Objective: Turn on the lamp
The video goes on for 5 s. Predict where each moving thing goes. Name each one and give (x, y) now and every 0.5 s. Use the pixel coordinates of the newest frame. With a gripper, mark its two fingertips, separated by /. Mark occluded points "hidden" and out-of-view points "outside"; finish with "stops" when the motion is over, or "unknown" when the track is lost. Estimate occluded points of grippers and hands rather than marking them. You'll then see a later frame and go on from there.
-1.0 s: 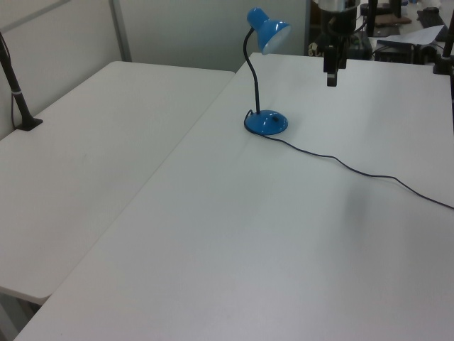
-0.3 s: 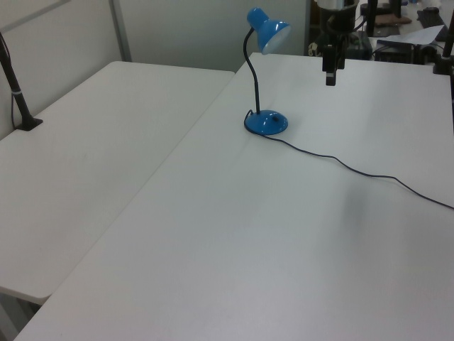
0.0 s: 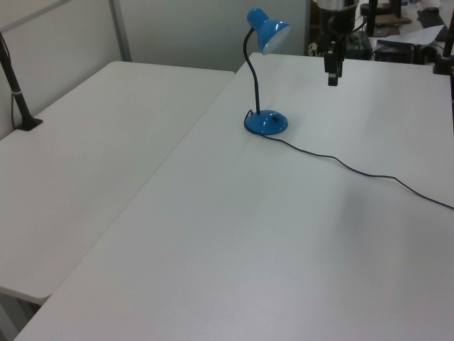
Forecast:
gripper: (338, 75)/(334, 84) (335, 82)/(335, 82) (313, 91)/(313, 91) (297, 103)/(297, 103) (283, 112)/(283, 112) (275, 115)/(275, 115) (273, 115)/(273, 115) (272, 116)/(272, 116) (273, 112)/(273, 112) (278, 118)/(278, 119) (318, 95)/(316, 97)

